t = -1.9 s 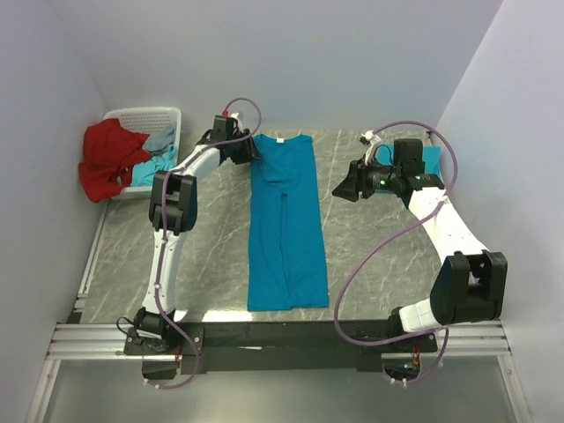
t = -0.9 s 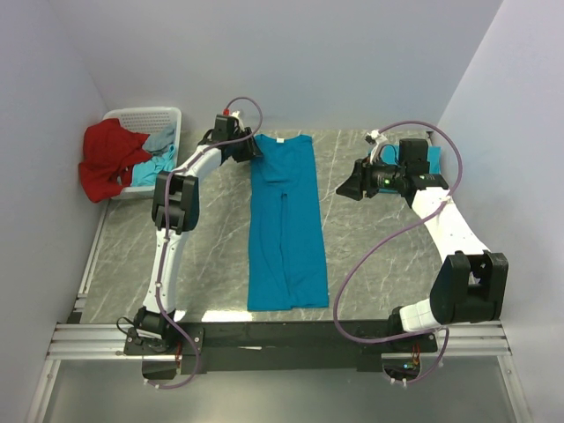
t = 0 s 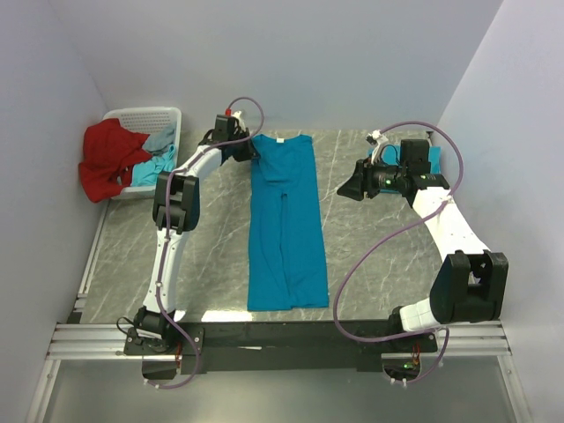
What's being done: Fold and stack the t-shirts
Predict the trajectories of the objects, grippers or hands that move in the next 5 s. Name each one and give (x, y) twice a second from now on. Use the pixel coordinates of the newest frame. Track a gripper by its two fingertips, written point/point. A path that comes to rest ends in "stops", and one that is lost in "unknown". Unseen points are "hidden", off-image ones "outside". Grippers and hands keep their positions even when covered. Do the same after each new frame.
robot's left gripper: (260, 157)/(260, 157) (253, 154)/(253, 154) (252, 156)/(252, 156) (251, 162)/(251, 162) (251, 154)/(251, 154) (240, 157)/(250, 153) (260, 173)/(264, 172) (263, 182)/(267, 180) (265, 184)/(269, 181) stops

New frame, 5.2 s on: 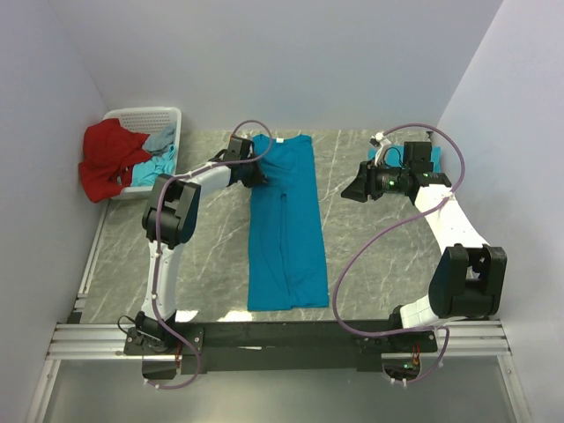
robot's left gripper: (268, 182)/(268, 182) (270, 181)/(270, 181) (274, 194)/(274, 194) (266, 193)/(279, 188) (259, 170)/(272, 170) (265, 178)/(276, 179) (267, 185)/(277, 188) (269, 188)/(278, 192) (272, 194)/(278, 196) (274, 195)/(276, 196) (279, 193)/(280, 193)

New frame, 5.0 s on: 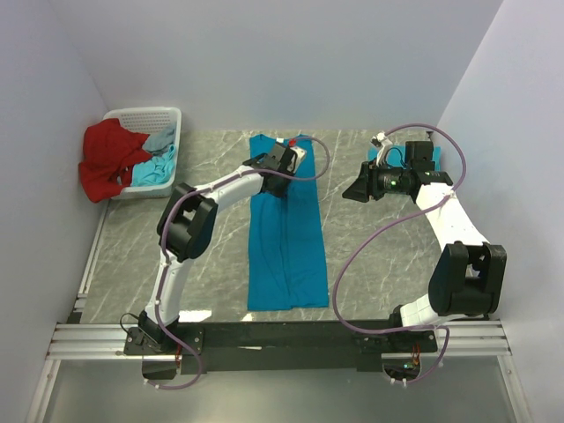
dark teal t-shirt: (285, 226) (285, 226) (285, 226) (285, 226) (285, 226) (285, 226) (285, 224) (285, 223) (285, 220) (284, 208) (284, 197)
robot's left gripper: (280, 192)/(281, 193) (283, 194)/(284, 194) (285, 192)/(287, 194) (269, 174)/(293, 187) (230, 178)/(255, 191) (249, 237)/(256, 265) (267, 298)/(262, 317) (266, 296)/(262, 313) (261, 297)/(261, 297) (258, 275)/(258, 275) (258, 206)/(258, 206)
robot's right gripper: (343, 194)/(350, 191) (343, 194)/(350, 191) (343, 194)/(350, 191) (343, 194)/(350, 190) (339, 203)/(348, 193) (315, 257)/(313, 235) (328, 318)/(317, 297) (323, 315)/(312, 295) (315, 300)/(313, 297) (316, 263)/(316, 263) (316, 195)/(316, 195)

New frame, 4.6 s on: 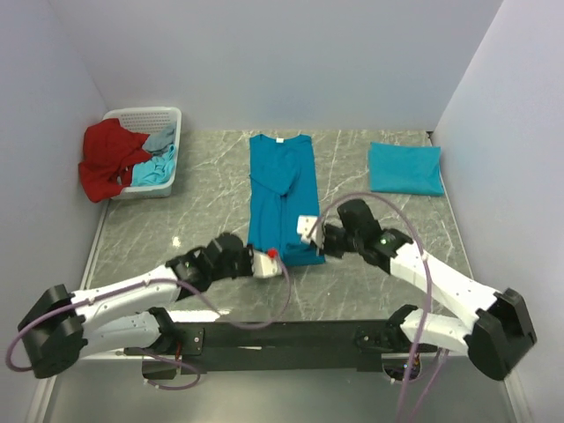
dark teal t-shirt: (284, 202) (284, 195) (284, 188) (284, 186) (284, 186) (284, 186) (284, 186) (284, 191) (285, 198) (290, 216) (292, 204)
robot's left gripper: (256, 256)/(256, 256) (258, 193)/(258, 193) (259, 181)/(259, 181) (240, 148)/(260, 161) (248, 199)/(255, 223) (251, 216)/(255, 239) (254, 225)/(254, 226) (255, 229)/(255, 229) (255, 237)/(255, 237) (261, 265)/(261, 265) (259, 193)/(259, 193)
robot's right gripper: (314, 245)/(314, 245) (313, 184)/(313, 184) (309, 177)/(309, 177) (311, 163)/(320, 158) (319, 219)/(321, 203) (312, 232)/(312, 215) (313, 236)/(312, 218) (311, 234)/(309, 218) (312, 236)/(312, 236) (324, 269)/(324, 269) (318, 182)/(318, 182)

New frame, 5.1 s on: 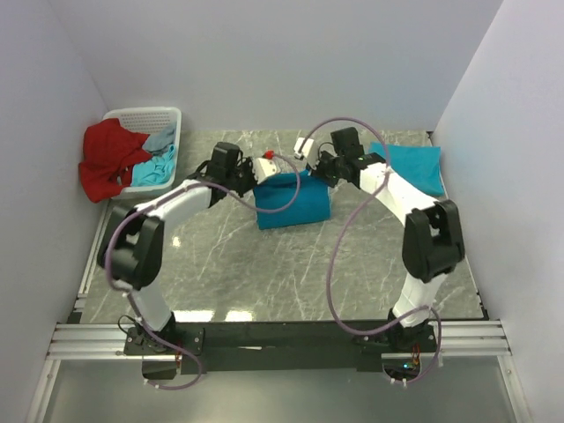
dark teal t-shirt: (293, 200) (289, 189) (289, 186) (289, 186) (288, 187) stops
robot's left gripper: (257, 181)/(257, 181) (254, 169)/(254, 169) (248, 157)/(257, 169) (225, 132)/(251, 141) (260, 199)/(275, 200) (254, 204)/(269, 205) (266, 184)/(280, 186) (280, 208)/(288, 209) (281, 207)/(290, 208) (291, 191)/(301, 192) (297, 207)/(307, 208)
robot's right gripper: (316, 177)/(316, 177) (312, 163)/(312, 163) (312, 166)/(315, 162) (318, 161)/(332, 156) (311, 194)/(325, 195) (308, 186)/(321, 190) (309, 182)/(322, 189) (309, 179)/(322, 188) (309, 180)/(321, 188) stops

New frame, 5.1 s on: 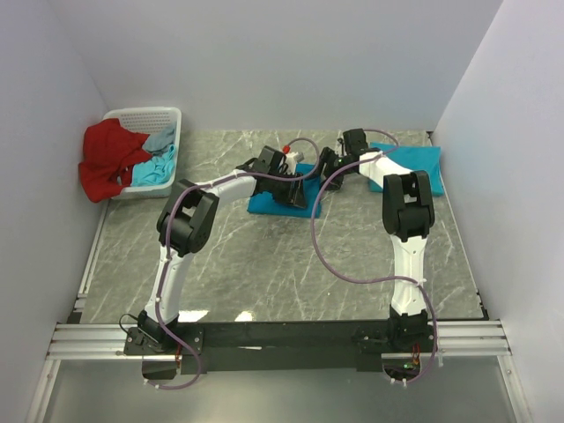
dark teal t-shirt: (285, 189) (285, 189) (298, 184) (326, 177) (357, 168) (377, 162) (385, 160) (389, 159) (392, 157) (396, 157) (403, 157)
robot's left gripper: (298, 206)/(307, 208) (298, 206)/(307, 208) (276, 188)/(289, 191) (224, 209)/(241, 214) (217, 208)/(235, 214) stops
robot's right gripper: (306, 181)/(317, 189) (306, 189)/(307, 190) (318, 180)/(318, 180) (350, 170)/(350, 170) (375, 148)/(375, 148) (387, 145)/(387, 145) (394, 135)/(394, 135) (394, 135)/(394, 135) (396, 132)/(396, 132) (398, 132)/(398, 132) (407, 135)/(407, 135)

